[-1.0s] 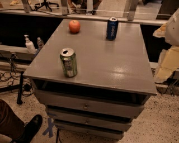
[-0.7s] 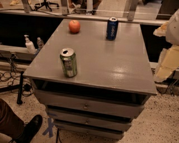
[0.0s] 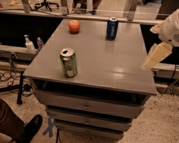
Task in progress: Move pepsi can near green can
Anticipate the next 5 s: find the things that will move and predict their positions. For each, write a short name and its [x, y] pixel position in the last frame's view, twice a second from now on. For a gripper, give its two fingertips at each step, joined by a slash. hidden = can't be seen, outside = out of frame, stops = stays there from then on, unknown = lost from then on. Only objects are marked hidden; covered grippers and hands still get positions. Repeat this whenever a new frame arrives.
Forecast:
white gripper with yellow fingers: [144, 68]/[151, 30] [133, 59]/[145, 28] [122, 50]/[140, 25] [117, 48]/[135, 26] [112, 46]/[131, 27] [109, 43]/[127, 26] [105, 40]/[124, 25] [102, 37]/[120, 24] [102, 33]/[117, 23] [106, 30]/[111, 25] [108, 29]/[114, 24]

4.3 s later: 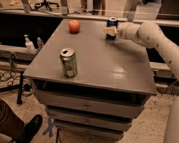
blue pepsi can: [112, 28] [114, 28] [117, 27] [119, 26] [114, 29] [108, 39] [98, 53] [95, 54] [92, 59] [89, 64] [87, 67]
white gripper with yellow fingers: [105, 30]/[110, 25] [107, 30]/[113, 25] [110, 29]/[115, 24] [111, 28]/[116, 23] [106, 30]/[112, 25] [100, 41]/[106, 34] [89, 54]/[95, 47] [87, 57]/[93, 48] [83, 62]/[90, 53] [81, 68]/[87, 57] [79, 71]/[85, 60]

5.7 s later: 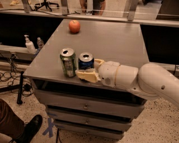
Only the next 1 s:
white gripper with yellow fingers: [76, 73]/[85, 60] [75, 78]/[94, 53] [80, 76]/[105, 47]

